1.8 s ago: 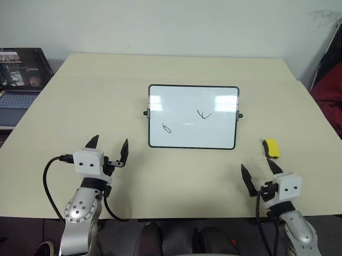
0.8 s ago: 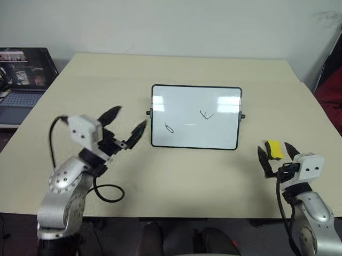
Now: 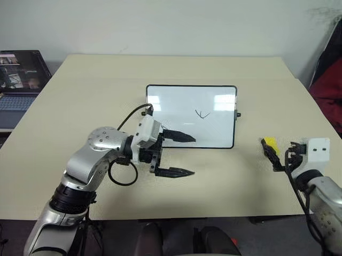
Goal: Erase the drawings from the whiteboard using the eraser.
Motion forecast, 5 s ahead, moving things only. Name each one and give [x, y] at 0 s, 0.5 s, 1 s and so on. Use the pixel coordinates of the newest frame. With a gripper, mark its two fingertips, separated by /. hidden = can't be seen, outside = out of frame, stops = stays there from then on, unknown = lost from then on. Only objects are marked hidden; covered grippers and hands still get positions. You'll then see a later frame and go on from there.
yellow and black eraser: [272, 149] [272, 149] [272, 149] [275, 148] [275, 147] [265, 152] [243, 155] [216, 144] [186, 128] [176, 124] [166, 120]
left gripper: [196, 140]/[194, 173] [199, 146]/[195, 180] [198, 148]/[196, 182] [198, 149]/[196, 183] [187, 140]/[190, 170] [153, 129]/[167, 150] [116, 129]/[138, 141] [109, 132]/[131, 143] [119, 136]/[137, 152] [118, 135]/[135, 151] [117, 134]/[133, 150]
right gripper: [262, 139]/[287, 140] [265, 140]/[290, 140] [264, 140]/[285, 140] [266, 141]/[282, 140] [266, 140]/[280, 139] [256, 144]/[270, 143] [231, 146]/[245, 143] [203, 138]/[215, 132] [174, 126]/[183, 117] [166, 124]/[174, 115] [158, 122]/[166, 112]

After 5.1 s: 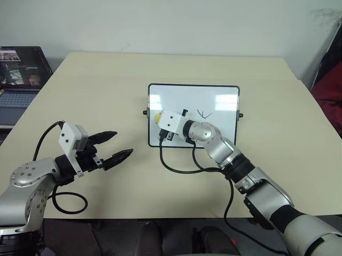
yellow and black eraser: [166, 122] [170, 136] [166, 110] [169, 120] [181, 129] [222, 141] [232, 143] [218, 122] [209, 108] [199, 122] [201, 105]
left gripper: [117, 132]/[133, 149] [118, 132]/[133, 149] [117, 135]/[133, 151] [121, 131]/[136, 148] [127, 125]/[143, 141] [135, 120]/[152, 136] [143, 114]/[159, 131] [153, 117]/[167, 135] [153, 119]/[166, 139] stops
right gripper: [159, 124]/[166, 114] [163, 138]/[169, 129] [156, 111]/[164, 101] [158, 120]/[166, 110] [168, 127]/[178, 119] [211, 135]/[222, 130] [221, 137]/[234, 132] [207, 117]/[218, 110] [200, 105]/[210, 98] [189, 121]/[198, 113] [191, 102]/[201, 95]

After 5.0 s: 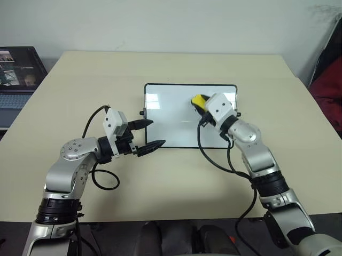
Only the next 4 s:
yellow and black eraser: [201, 105] [193, 118] [189, 125] [201, 111] [239, 130] [271, 148] [267, 152] stops
left gripper: [153, 122]/[165, 141] [153, 123]/[165, 142] [154, 123]/[166, 142] [160, 123]/[170, 144] [183, 132]/[187, 159] [202, 140]/[200, 172] [200, 139]/[201, 170] [175, 116]/[187, 141] [126, 123]/[150, 131]
right gripper: [191, 102]/[201, 95] [183, 115]/[193, 108] [179, 122]/[188, 115] [190, 107]/[202, 100] [229, 124]/[242, 120] [262, 141]/[277, 138] [259, 145]/[278, 144] [250, 119]/[277, 117] [238, 143]/[266, 140]

